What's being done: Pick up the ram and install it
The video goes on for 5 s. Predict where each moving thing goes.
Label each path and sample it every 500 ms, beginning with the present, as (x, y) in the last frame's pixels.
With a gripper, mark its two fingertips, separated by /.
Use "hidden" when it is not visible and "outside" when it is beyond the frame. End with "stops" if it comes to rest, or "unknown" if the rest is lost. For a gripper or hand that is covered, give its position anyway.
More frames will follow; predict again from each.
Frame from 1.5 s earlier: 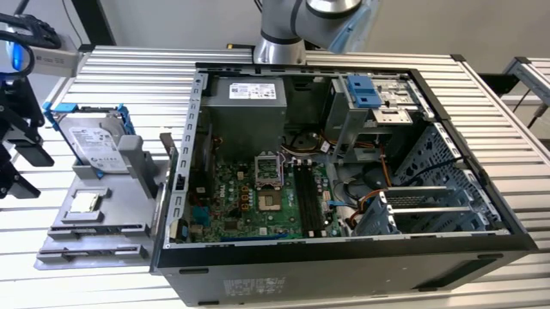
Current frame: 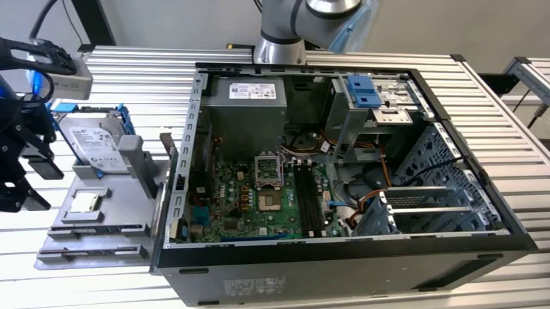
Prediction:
black robot gripper: (62, 177)/(49, 208) (66, 181)/(54, 211) (70, 185)/(58, 215) (73, 190)/(62, 219) (75, 194)/(64, 223) (77, 198)/(67, 227) (79, 203)/(69, 232) (81, 207)/(71, 236) (83, 212)/(73, 241) (85, 218)/(75, 246) (88, 222)/(78, 250)

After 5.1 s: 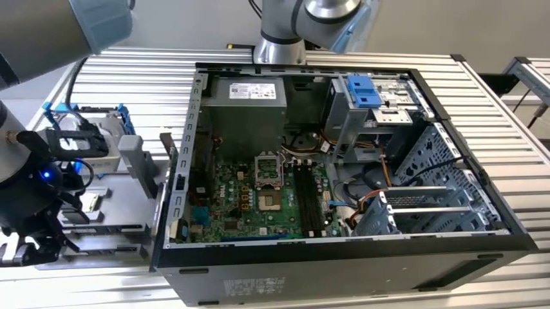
black robot gripper: (88, 222)/(79, 251) (91, 226)/(81, 254) (93, 230)/(84, 258) (95, 234)/(86, 262) (98, 236)/(89, 264) (96, 237)/(87, 265) (95, 238)/(86, 265) (94, 239)/(86, 264) (92, 245)/(88, 258) stops

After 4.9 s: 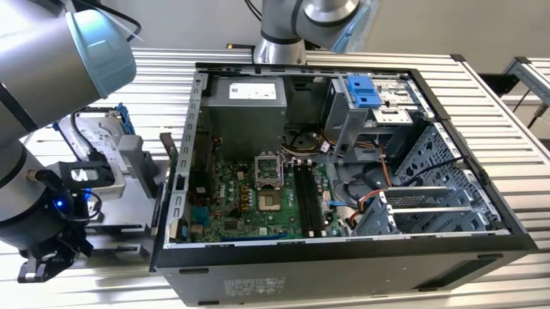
RAM stick: (89, 252) (89, 252) (88, 251) (83, 248) (79, 243) (76, 238) (71, 231) (65, 223) (59, 215) (49, 205) (40, 196)
black robot gripper: (91, 249)/(89, 254) (90, 248)/(88, 253) (89, 247)/(87, 252) (84, 243)/(82, 248) (82, 238)/(79, 244) (77, 233)/(75, 239) (69, 226)/(66, 231) (61, 218)/(57, 224) (52, 209)/(48, 215) (41, 200)/(37, 206) (30, 191)/(26, 197)

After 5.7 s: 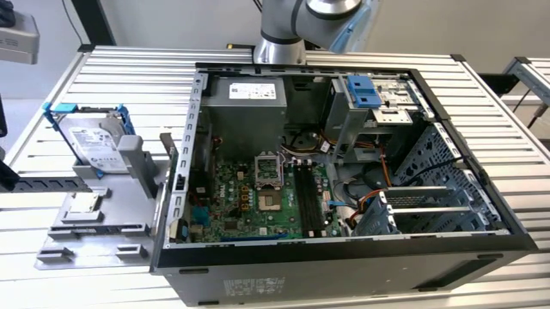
RAM stick: (31, 185) (34, 185) (44, 185) (57, 185) (56, 183) (51, 178) (62, 176) (79, 176) (104, 175) (131, 175) (156, 174)
black robot gripper: (17, 180)/(13, 186) (20, 180)/(15, 186) (31, 179)/(27, 185) (45, 179)/(41, 185) (44, 177)/(40, 183) (39, 172)/(35, 178) (52, 170)/(48, 176) (72, 170)/(68, 176) (98, 169)/(94, 175) (125, 169)/(122, 175) (150, 168)/(148, 174)

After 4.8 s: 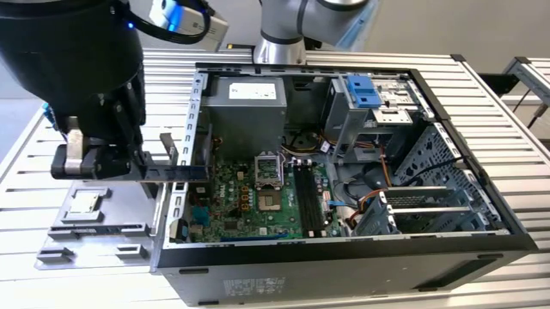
RAM stick: (147, 174) (168, 174) (190, 173) (211, 172) (232, 172) (255, 171) (276, 169) (300, 169) (323, 168) (338, 168) (354, 167)
black robot gripper: (142, 168)/(139, 174) (163, 168)/(161, 174) (185, 167)/(182, 173) (206, 166)/(205, 172) (229, 165)/(228, 172) (254, 165)/(254, 171) (276, 164)/(277, 170) (300, 164)/(301, 170) (323, 163)/(323, 169) (337, 162)/(338, 168) (352, 162)/(353, 168)

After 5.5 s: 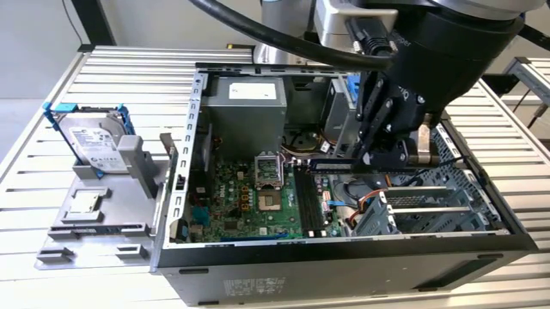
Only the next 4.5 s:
RAM stick: (370, 167) (364, 152) (358, 138) (352, 124) (347, 114) (345, 107) stops
black robot gripper: (366, 161)/(368, 167) (358, 147)/(360, 152) (352, 132)/(353, 137) (346, 118)/(347, 123) (342, 108)/(343, 113) (339, 101)/(340, 106) stops

